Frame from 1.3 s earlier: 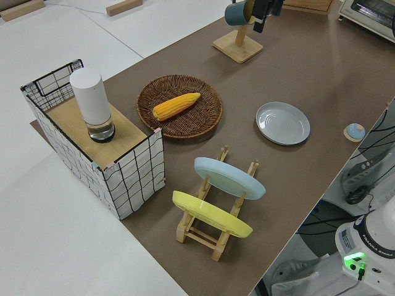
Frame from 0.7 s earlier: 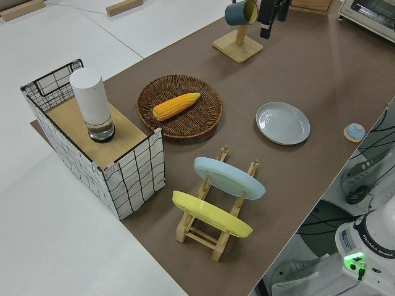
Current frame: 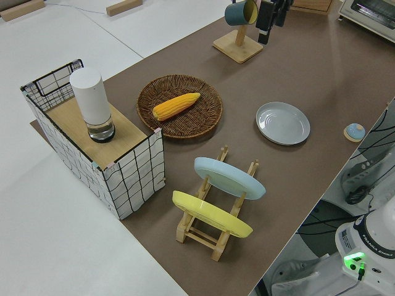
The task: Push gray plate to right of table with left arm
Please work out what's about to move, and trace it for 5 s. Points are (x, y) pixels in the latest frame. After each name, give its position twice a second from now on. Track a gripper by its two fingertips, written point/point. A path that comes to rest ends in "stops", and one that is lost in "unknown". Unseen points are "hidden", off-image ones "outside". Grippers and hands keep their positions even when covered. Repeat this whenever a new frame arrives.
gray plate: (283, 123) (283, 123) (283, 123) (283, 123) (284, 122) (285, 120) (288, 114) (295, 97) (302, 82) (310, 74) (319, 69)
black robot gripper: (262, 44)/(264, 42) (259, 80)/(261, 78) (258, 115)/(259, 114) (264, 142)/(265, 140) (269, 142)/(271, 140) (275, 142)/(276, 140) (281, 136)/(282, 134) (289, 115)/(290, 113) (297, 97)/(298, 95) (305, 90)/(307, 88) (314, 84)/(315, 83)

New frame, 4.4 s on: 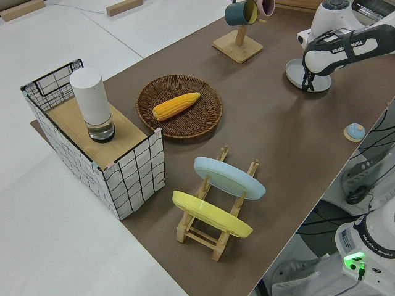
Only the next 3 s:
gray plate: (309, 75) (317, 70) (326, 64) (329, 62) stops
black robot gripper: (304, 91)/(305, 89) (312, 86)/(313, 84) (321, 80)/(322, 78) (313, 76)/(314, 74) (295, 74)/(296, 72) (271, 74)/(272, 72) (245, 74)/(247, 72)

